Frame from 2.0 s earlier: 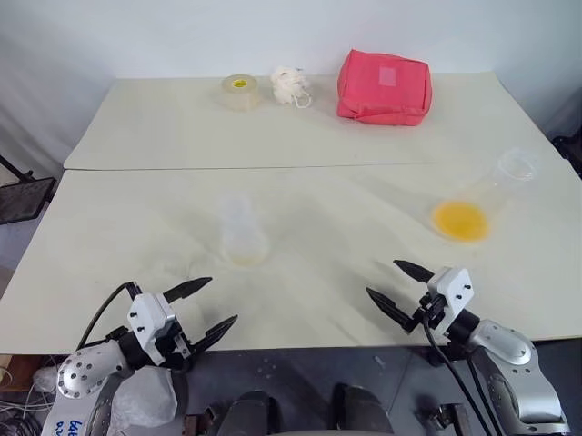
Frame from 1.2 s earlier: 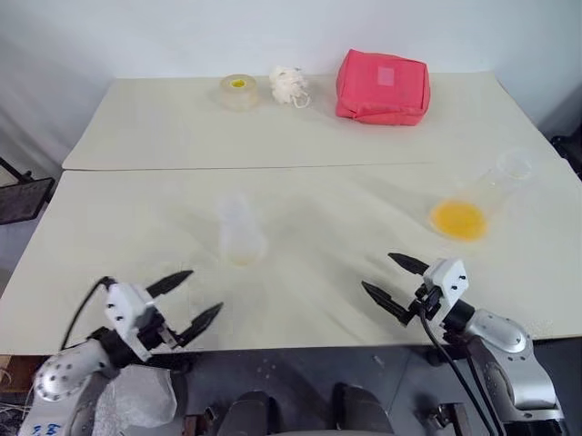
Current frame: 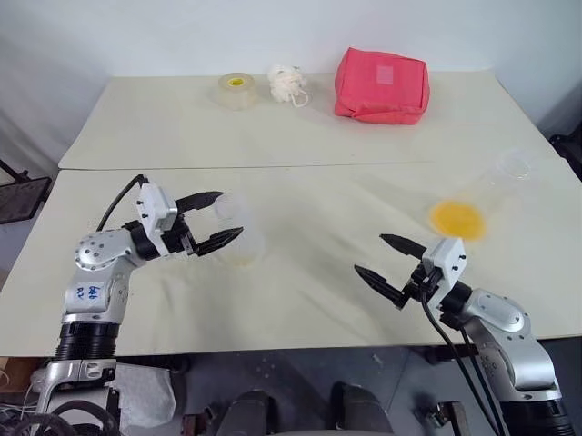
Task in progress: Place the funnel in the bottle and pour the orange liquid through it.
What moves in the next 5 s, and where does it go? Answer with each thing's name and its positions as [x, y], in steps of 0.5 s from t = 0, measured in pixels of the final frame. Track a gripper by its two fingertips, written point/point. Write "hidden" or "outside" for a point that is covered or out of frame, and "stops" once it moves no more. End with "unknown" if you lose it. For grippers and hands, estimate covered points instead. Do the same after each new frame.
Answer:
small translucent conical bottle: [239, 233] [247, 204] [301, 200] [322, 223] stops
clear plastic funnel: [177, 268] [177, 268] hidden hidden hidden hidden hidden [177, 268] [177, 268] [177, 268] [168, 260]
left gripper: [226, 193]/[244, 228] [236, 172]/[254, 201] [306, 167]/[316, 195] [328, 187]/[337, 216] [321, 188]/[333, 230] [257, 195]/[279, 231] [182, 206]/[216, 234] [110, 224]/[157, 240] [111, 246]/[165, 252] [136, 264]/[183, 268] [152, 267]/[161, 264]
right gripper: [354, 264]/[379, 235] [356, 266]/[382, 237] [376, 252]/[403, 221] [388, 262]/[412, 223] [389, 259]/[413, 222] [383, 261]/[401, 222] [376, 263]/[387, 222] [371, 279]/[371, 233] [360, 285]/[356, 238] [356, 281]/[351, 235] [355, 277]/[351, 231]

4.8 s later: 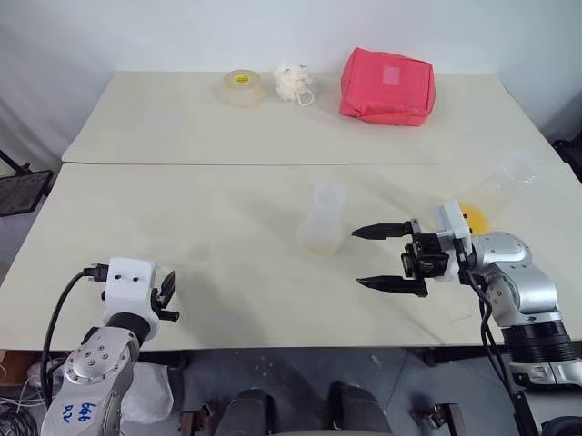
clear plastic funnel: [177, 268] [153, 249] [179, 192] [237, 158] [272, 151] [282, 158] [294, 167] [297, 179] [300, 183] [308, 179] [319, 182]
left gripper: [164, 275]/[175, 271] [135, 254]/[141, 253] [166, 190]/[171, 190] [223, 158]/[228, 160] [259, 152]/[262, 154] [268, 161]/[271, 163] [280, 170]/[282, 173] [282, 180]/[284, 183] [289, 181]/[291, 184] [303, 175]/[305, 178] [313, 157]/[317, 164]
right gripper: [356, 280]/[351, 233] [353, 272]/[350, 226] [347, 254]/[350, 209] [355, 244]/[368, 200] [361, 240]/[379, 197] [361, 241]/[381, 198] [364, 241]/[385, 199] [366, 243]/[390, 202] [366, 247]/[393, 206] [366, 250]/[394, 210] [369, 244]/[397, 204]

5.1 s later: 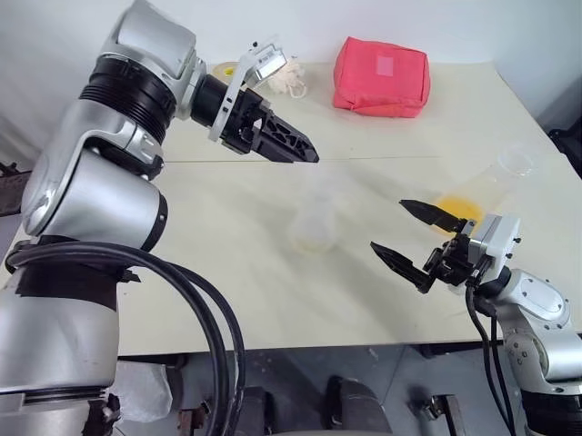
large clear flask: [480, 199] [482, 199] [490, 200] [482, 199] [480, 199] [476, 195] [440, 163] [391, 141] [388, 118] [386, 102] [384, 97]
left gripper: [315, 152]/[319, 161] [267, 150]/[280, 171] [252, 179]/[272, 210] [260, 188]/[277, 226] [253, 192]/[273, 233] [252, 187]/[273, 228] [249, 183]/[268, 224] [256, 187]/[266, 233] stops
right gripper: [370, 242]/[398, 202] [393, 242]/[425, 205] [438, 233]/[484, 210] [488, 219]/[544, 211] [485, 185]/[537, 179] [476, 163]/[522, 167] [424, 142]/[467, 125] [348, 161]/[365, 121] [345, 153]/[350, 119] [343, 147]/[340, 116] [341, 142]/[336, 114]

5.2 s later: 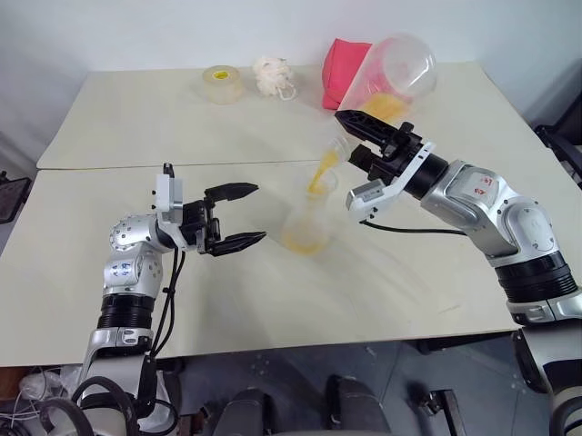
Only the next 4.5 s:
large clear flask: [384, 94] [380, 98] [374, 97] [372, 93] [368, 93] [366, 92] [374, 99] [410, 144] [419, 180] [416, 184]
left gripper: [259, 186]/[267, 233] [260, 184]/[268, 231] [260, 183]/[268, 230] [258, 183]/[266, 230] [253, 184]/[262, 229] [250, 184]/[259, 229] [250, 183]/[260, 226] [247, 174]/[261, 212] [237, 172]/[255, 204] [231, 182]/[251, 212]
right gripper: [339, 141]/[334, 114] [338, 144]/[333, 118] [334, 146]/[328, 120] [332, 144]/[324, 121] [330, 146]/[322, 125] [329, 146]/[320, 126] [340, 138]/[342, 114] [392, 129]/[433, 110] [421, 148]/[470, 145] [421, 126]/[469, 113]

